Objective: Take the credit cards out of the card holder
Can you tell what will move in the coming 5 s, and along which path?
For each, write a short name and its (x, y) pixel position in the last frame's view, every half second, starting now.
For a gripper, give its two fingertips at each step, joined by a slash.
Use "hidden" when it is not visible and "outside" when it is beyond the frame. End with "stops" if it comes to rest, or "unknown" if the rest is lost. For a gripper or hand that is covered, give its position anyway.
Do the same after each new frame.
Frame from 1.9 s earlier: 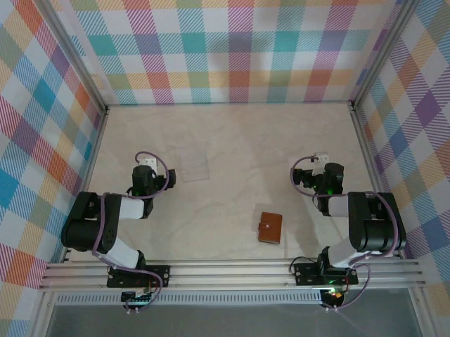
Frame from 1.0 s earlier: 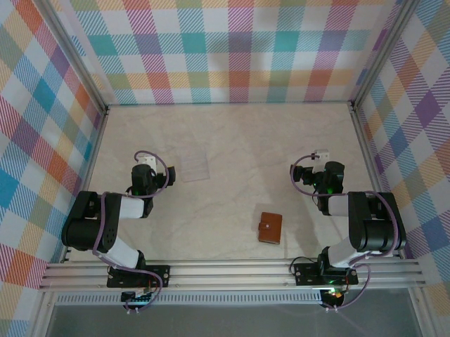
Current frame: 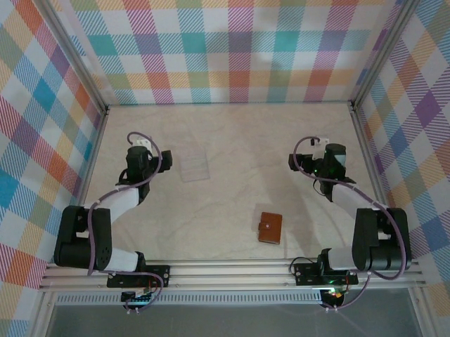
clear plastic tray: (194, 165) (194, 165) (194, 165) (194, 165) (194, 165) (195, 164) (196, 164) (209, 166) (225, 169) stops
robot's left gripper: (141, 155)/(165, 153) (148, 149)/(169, 142) (159, 158)/(176, 151) (168, 154)/(180, 149) (176, 155)/(181, 153) (179, 156)/(180, 155) (181, 155)/(181, 155) (196, 157)/(196, 157) (212, 159)/(212, 159) (211, 160)/(214, 160) (208, 162)/(212, 161)
robot's right gripper: (292, 155)/(315, 154) (283, 156)/(303, 158) (274, 165)/(294, 168) (275, 160)/(295, 163) (275, 161)/(296, 164) (275, 164)/(296, 167) (275, 164)/(296, 167) (275, 165)/(296, 168) (275, 167)/(296, 170) (272, 169)/(293, 172) (271, 181)/(288, 185)

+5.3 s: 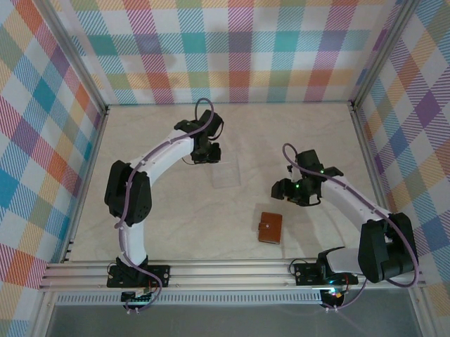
brown leather card holder: (270, 228) (269, 228) (267, 228) (264, 229) (261, 230) (258, 231) (252, 227) (246, 223) (241, 220) (238, 219) (238, 218)
robot's left gripper: (209, 161)/(214, 160) (215, 173)/(219, 173) (224, 183)/(229, 183) (226, 194)/(231, 194) (220, 202)/(225, 202) (214, 199)/(221, 199) (200, 196)/(207, 195) (190, 195)/(197, 194) (191, 197)/(199, 195) (193, 199)/(202, 198) (218, 210)/(222, 209)
robot's right gripper: (273, 196)/(286, 199) (276, 219)/(285, 222) (275, 220)/(279, 222) (268, 220)/(270, 221) (256, 217)/(270, 219) (247, 231)/(271, 226) (247, 235)/(268, 226) (241, 227)/(261, 223) (227, 218)/(248, 218) (226, 214)/(248, 215) (241, 210)/(252, 212)

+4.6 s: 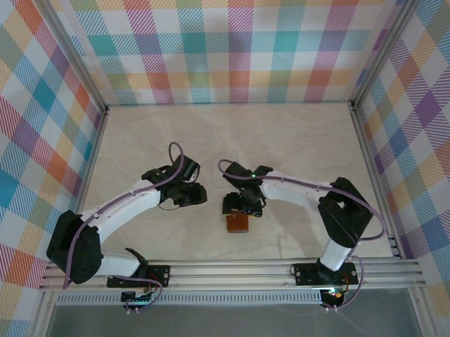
robot's left gripper: (196, 200)/(204, 199) (220, 212)/(224, 211) (221, 217)/(222, 217) (221, 213)/(224, 212) (232, 213)/(237, 213) (233, 214)/(237, 214) (230, 216)/(237, 217) (230, 217)/(239, 218) (230, 217)/(237, 219) (232, 217)/(235, 218) (230, 215)/(232, 215)
robot's right gripper: (229, 213)/(248, 214) (240, 209)/(251, 212) (238, 210)/(245, 212) (241, 210)/(244, 211) stops

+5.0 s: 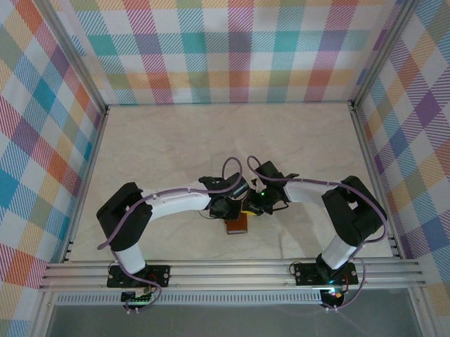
brown leather card holder: (236, 220) (241, 220) (242, 220) (245, 222) (245, 222) (246, 222) (245, 222) (244, 222) (243, 223) (230, 223) (220, 223)
black credit card: hidden hidden hidden hidden hidden hidden hidden hidden (243, 222) (229, 222) (217, 222)
robot's left gripper: (230, 215)/(231, 215) (222, 218)/(223, 218) (219, 220)/(220, 220) (222, 220)/(223, 220) (222, 220)/(223, 219) (222, 220)/(223, 219) (222, 219)/(223, 219) (222, 219)/(222, 219) (211, 218)/(216, 217) (213, 212)/(217, 211) (211, 218)/(215, 217)
robot's right gripper: (243, 211)/(245, 212) (246, 211)/(253, 213) (240, 212)/(260, 215) (235, 218)/(260, 218) (235, 219)/(260, 220) (238, 219)/(263, 219) (243, 216)/(264, 215) (252, 214)/(259, 214) (253, 214)/(253, 214) (239, 213)/(239, 213) (230, 213)/(231, 213)

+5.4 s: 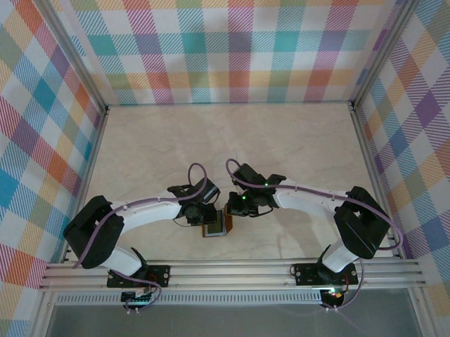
robot's right gripper: (229, 213)/(229, 213) (229, 213)/(229, 213) (229, 213)/(232, 213) (237, 214)/(254, 214) (236, 217)/(260, 211) (237, 219)/(261, 213) (232, 209)/(253, 209) (222, 213)/(231, 215) (225, 219)/(231, 221) (222, 219)/(226, 220) (223, 219)/(224, 220)

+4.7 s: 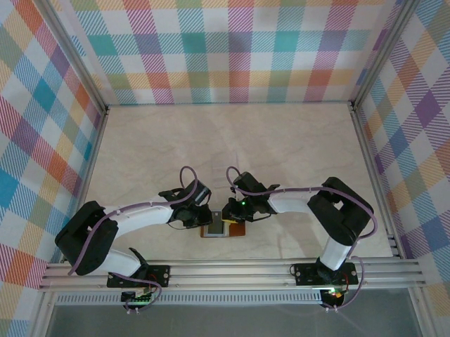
black credit card: (216, 223) (217, 223) (218, 223) (218, 223) (217, 223) (219, 223) (224, 222) (230, 221) (230, 216) (229, 200) (230, 191)
robot's right gripper: (223, 219)/(225, 220) (223, 219)/(224, 219) (227, 218)/(228, 219) (225, 219)/(228, 221) (222, 220)/(225, 221) (225, 220)/(226, 220) (231, 219)/(232, 219) (235, 217)/(235, 217) (234, 212)/(235, 212) (233, 197)/(233, 197) (232, 187)/(233, 187)

